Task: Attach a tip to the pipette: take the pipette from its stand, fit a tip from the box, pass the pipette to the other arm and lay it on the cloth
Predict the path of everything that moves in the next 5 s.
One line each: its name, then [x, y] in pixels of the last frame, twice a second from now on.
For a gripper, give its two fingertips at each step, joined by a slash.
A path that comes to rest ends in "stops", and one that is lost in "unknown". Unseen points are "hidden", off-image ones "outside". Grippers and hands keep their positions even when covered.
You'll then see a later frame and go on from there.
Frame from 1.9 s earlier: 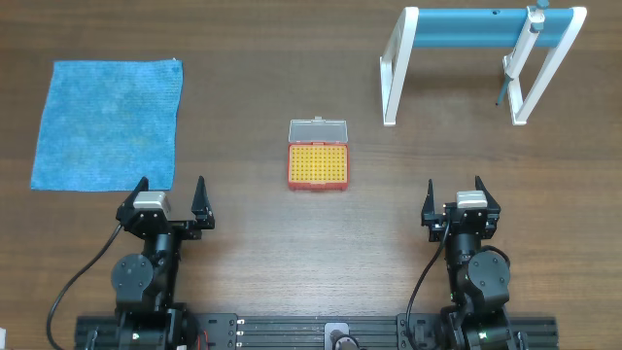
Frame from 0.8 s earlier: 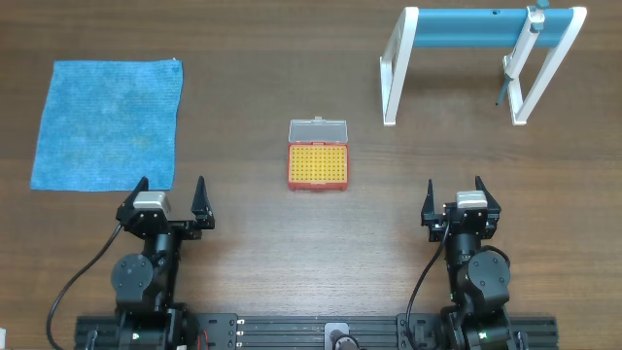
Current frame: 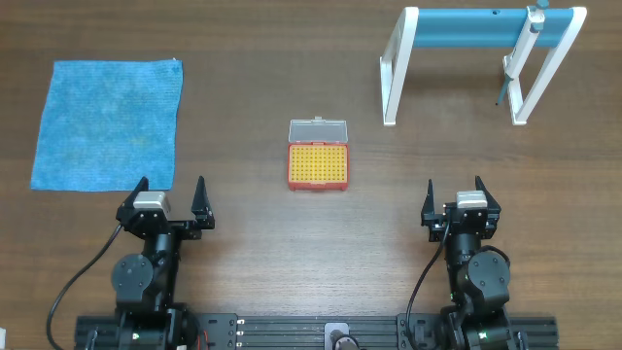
white and blue pipette: [524, 46] [524, 46] [524, 46] [524, 46] [524, 46] [524, 46] [524, 46] [524, 45] [525, 45] [526, 44] [465, 56]
right gripper: [431, 179]/[477, 176] [431, 179]/[477, 176] [450, 153]/[501, 153] [470, 127]/[525, 130] [501, 104]/[551, 103] [513, 82]/[559, 79] [502, 64]/[545, 61] [500, 54]/[540, 52] [504, 53]/[536, 53] [509, 52]/[531, 54] [448, 68]/[465, 67]

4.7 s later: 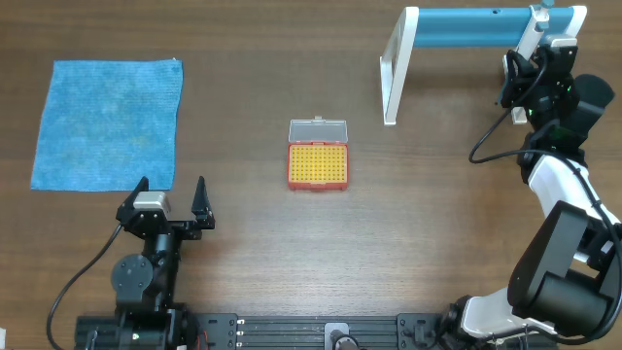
white and blue pipette: [527, 44] [424, 64] [344, 95] [319, 122] stops
right gripper: [510, 52]/[530, 54] [406, 78]/[422, 76] [328, 111]/[342, 104] [305, 137]/[319, 128] stops

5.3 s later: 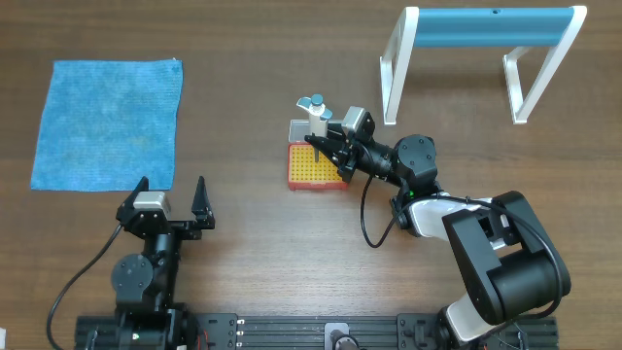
white and blue pipette: [317, 122] [314, 123] [314, 122] [313, 122] [312, 122] [312, 122] [315, 117] [289, 99] [282, 110] [281, 124] [280, 131]
yellow pipette tip: [316, 162] [316, 162] [316, 162] [316, 162] [316, 162] [316, 161] [317, 157] [301, 153] [297, 176] [297, 199] [298, 211]
left gripper: [145, 177]/[201, 176] [145, 177]/[201, 176] [145, 177]/[201, 176] [145, 177]/[201, 176] [145, 177]/[201, 176] [145, 177]/[201, 176] [145, 177]/[201, 176] [145, 177]/[201, 176] [160, 177]/[210, 177] [190, 181]/[220, 182] [224, 170]/[242, 192]
right gripper: [304, 138]/[318, 129] [302, 139]/[315, 130] [302, 138]/[315, 129] [302, 138]/[314, 129] [301, 137]/[314, 128] [300, 137]/[314, 128] [302, 132]/[316, 122] [278, 119]/[291, 105] [272, 132]/[283, 115] [271, 146]/[281, 128] [271, 154]/[281, 136]

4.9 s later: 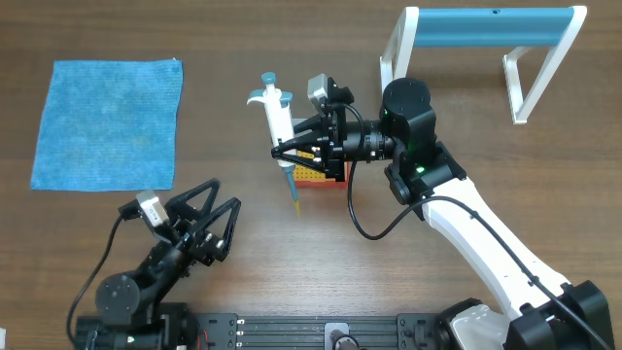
white and blue pipette: [280, 129] [279, 138] [269, 146] [263, 148] [264, 147] [261, 163] [226, 181] [154, 148] [121, 104] [129, 106] [137, 108]
yellow pipette tip: [297, 209] [299, 217] [293, 224] [287, 227] [288, 229] [280, 247] [241, 269] [158, 252] [110, 182] [120, 179] [131, 176]
left gripper: [218, 181]/[238, 199] [248, 126]/[259, 162] [260, 109]/[274, 151] [269, 119]/[279, 144] [274, 123]/[280, 137] [269, 136]/[275, 145] [231, 150]/[238, 157] [148, 117]/[162, 119] [117, 86]/[132, 87] [124, 88]/[140, 90] [132, 91]/[147, 92]
right gripper: [271, 153]/[281, 134] [272, 162]/[282, 142] [263, 171]/[274, 150] [258, 173]/[268, 152] [263, 170]/[273, 139] [310, 137]/[322, 117] [387, 108]/[424, 104] [459, 99]/[513, 97] [463, 175]/[525, 184] [453, 174]/[512, 182] [444, 173]/[500, 181]

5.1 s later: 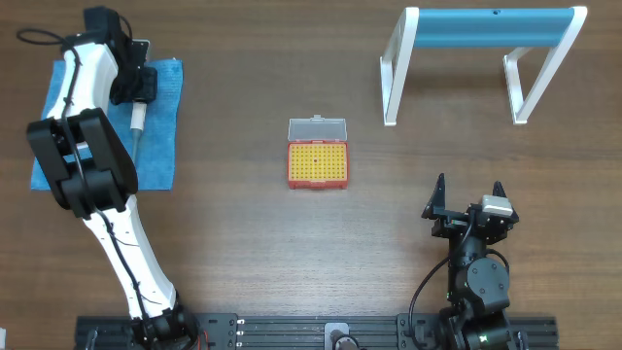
yellow pipette tip: [133, 175] [139, 177] [144, 180] stops
left gripper: [133, 91]/[149, 92] [84, 55]/[122, 56] [34, 19]/[96, 19] [27, 152]/[124, 145] [94, 150]/[174, 159] [125, 161]/[192, 168] [131, 175]/[190, 173] stops

